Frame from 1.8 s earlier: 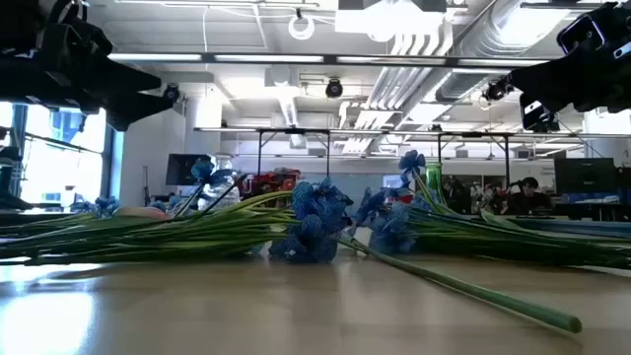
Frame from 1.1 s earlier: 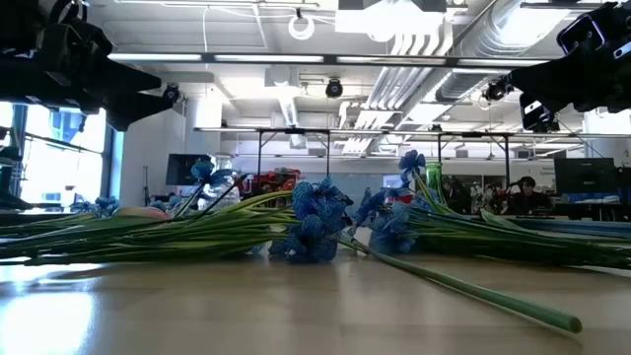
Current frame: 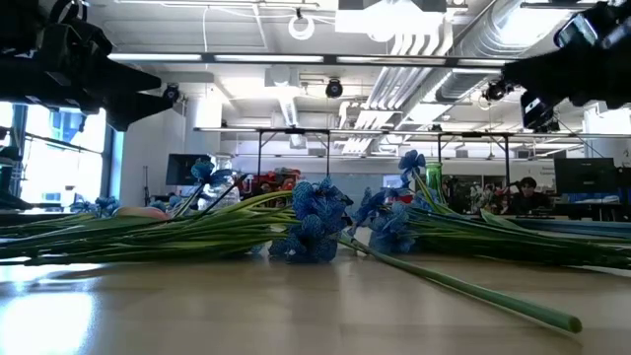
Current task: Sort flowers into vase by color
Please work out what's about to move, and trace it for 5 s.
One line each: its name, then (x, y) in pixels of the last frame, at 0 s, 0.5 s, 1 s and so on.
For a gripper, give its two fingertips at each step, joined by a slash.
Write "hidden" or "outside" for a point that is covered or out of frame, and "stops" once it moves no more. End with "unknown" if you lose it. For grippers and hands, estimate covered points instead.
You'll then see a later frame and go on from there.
short pink tulip: (483, 217) (483, 217) (483, 217) (483, 217) (446, 153) (384, 47) (411, 54) (423, 86) (428, 114) (429, 138) (432, 148)
robot's left gripper: (173, 105)/(163, 87) (175, 92)/(167, 73) (172, 99)/(175, 80) (172, 104)/(175, 84) (172, 110)/(175, 92) stops
robot's right gripper: (502, 69)/(502, 69) (486, 60)/(486, 60) (486, 169)/(489, 170) (523, 230)/(535, 228) (500, 222)/(501, 222) (380, 53)/(380, 53) (414, 68)/(414, 68) (421, 96)/(421, 96) (424, 111)/(431, 113) (449, 102)/(468, 108) (425, 92)/(437, 99)

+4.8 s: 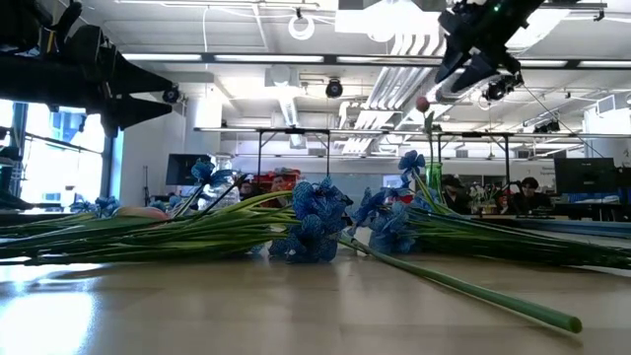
blue flower bunch: (94, 217) (94, 217) (94, 217) (94, 217) (117, 210) (180, 170) (250, 62) (244, 17) (230, 42) (219, 74) (221, 92)
robot's left gripper: (173, 110)/(174, 90) (176, 114)/(180, 96) (144, 159)/(150, 152) outside/(7, 192) (11, 239)/(6, 247) (147, 186)/(147, 186) (242, 106)/(242, 106) (246, 65)/(246, 65) (219, 89)/(219, 89) (219, 118)/(221, 117) (201, 122)/(208, 122)
robot's right gripper: (437, 84)/(452, 91) (416, 112)/(426, 119) (366, 149)/(375, 153) (366, 161)/(375, 159) (378, 158)/(385, 158) (409, 131)/(414, 137) (410, 85)/(416, 95) (407, 82)/(415, 92) (402, 72)/(411, 84) (396, 66)/(407, 79) (397, 74)/(408, 87)

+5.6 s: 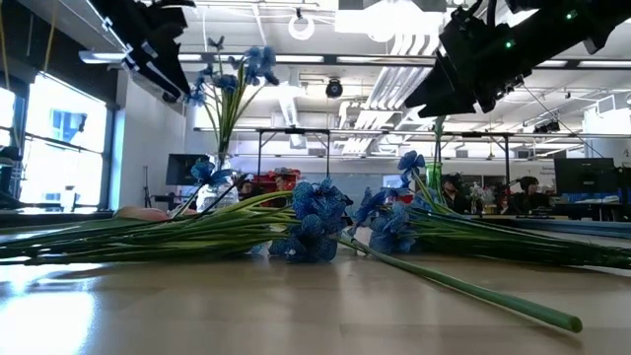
long-stemmed pink tulip: (404, 265) (404, 265) (404, 265) (404, 265) (402, 265) (410, 221) (424, 150) (438, 78) (441, 65) (438, 90) (435, 112)
blue flower bunch: (468, 238) (468, 238) (468, 238) (468, 238) (468, 238) (472, 237) (478, 236) (485, 234) stops
robot's left gripper: (179, 95)/(188, 93) (160, 105)/(165, 100) (175, 142)/(178, 129) (165, 152)/(171, 140) (168, 163)/(174, 152) (170, 166)/(174, 157) (174, 162)/(178, 153) (195, 135)/(200, 125) stops
robot's right gripper: (406, 106)/(418, 115) (424, 99)/(437, 108) (396, 98)/(399, 126) (320, 168)/(344, 186) (324, 231)/(341, 232) (325, 202)/(326, 202) (365, 50)/(365, 50) (445, 13)/(445, 13) (451, 26)/(451, 26) (434, 55)/(434, 55) (426, 84)/(435, 86)

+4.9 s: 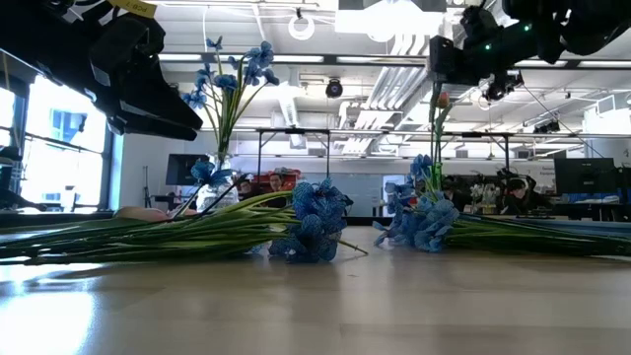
long-stemmed pink tulip: (435, 110) (433, 117) (430, 121) (425, 122) (420, 122) (419, 126) (417, 130) stops
blue flower bunch: (465, 215) (465, 215) (465, 215) (465, 215) (465, 215) (441, 174) (417, 133) (392, 93) (318, 17) (291, 4) (288, 15)
robot's left gripper: (197, 135)/(202, 125) (197, 135)/(202, 125) (197, 135)/(202, 125) (197, 135)/(203, 124) (199, 132)/(205, 120) (199, 132)/(205, 121) (199, 132)/(205, 121) (200, 131)/(205, 120) (227, 102)/(231, 89) (270, 95)/(272, 75) (305, 81)/(304, 62)
robot's right gripper: (427, 79)/(434, 81) (437, 83)/(452, 86) (448, 93)/(462, 100) (460, 117)/(471, 127) (493, 162)/(497, 171) (535, 242)/(535, 241) (513, 232)/(513, 232) (418, 122)/(418, 123) (316, 19)/(316, 20) (280, 32)/(280, 32) (280, 44)/(280, 45)

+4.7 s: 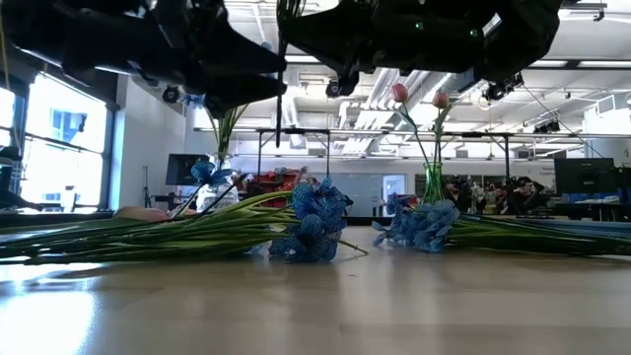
blue flower bunch: (229, 106) (229, 106) (229, 106) (231, 108) (234, 110) (234, 114) stops
blue flower bunch: (288, 5) (288, 22) (274, 33) (250, 34) (220, 28) (230, 62) (226, 85) (227, 102) stops
robot's left gripper: (289, 89)/(289, 69) (301, 80)/(300, 65) (293, 83)/(293, 82) (207, 83)/(207, 83) (216, 74)/(216, 74) (227, 91)/(227, 91) (226, 111)/(228, 111) (210, 116)/(218, 115) (213, 105)/(220, 104) (212, 119)/(219, 119) (191, 87)/(201, 86)
robot's right gripper: (280, 32)/(280, 32) (280, 53)/(280, 53) (286, 66)/(287, 73) (327, 103)/(331, 114) (328, 133)/(331, 140) (379, 98)/(381, 103) (379, 97)/(381, 102) (379, 97)/(381, 103) (386, 108)/(388, 113) (393, 112)/(395, 118) (427, 141)/(428, 144)

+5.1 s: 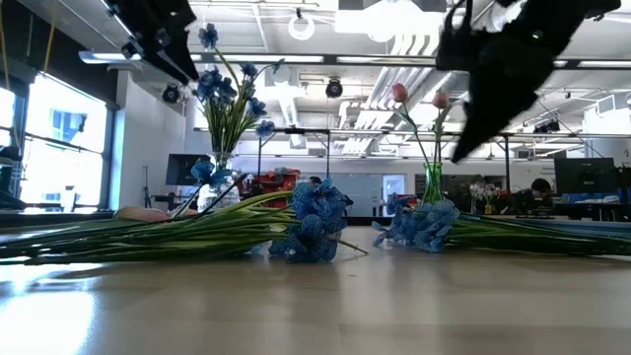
long-stemmed pink tulip: (71, 228) (71, 228) (71, 228) (77, 229) (80, 230) (205, 133) (261, 87) (292, 61) (358, 47) (436, 59) (427, 101)
robot's left gripper: (188, 82)/(197, 80) (181, 73)/(186, 66) (22, 141)/(15, 116) (42, 246)/(35, 243) (50, 254)/(50, 254) (229, 128)/(229, 128) (314, 20)/(314, 20) (315, 18)/(315, 18) (291, 97)/(293, 94) (274, 129)/(278, 128) (275, 128)/(279, 126)
robot's right gripper: (455, 158)/(454, 161) (496, 164)/(489, 172) (409, 125)/(406, 131) (414, 152)/(409, 154) (431, 149)/(424, 150) (407, 118)/(402, 132) (353, 64)/(355, 81) (287, 31)/(293, 44) (350, 69)/(351, 69) (430, 67)/(430, 67) (421, 94)/(421, 94)

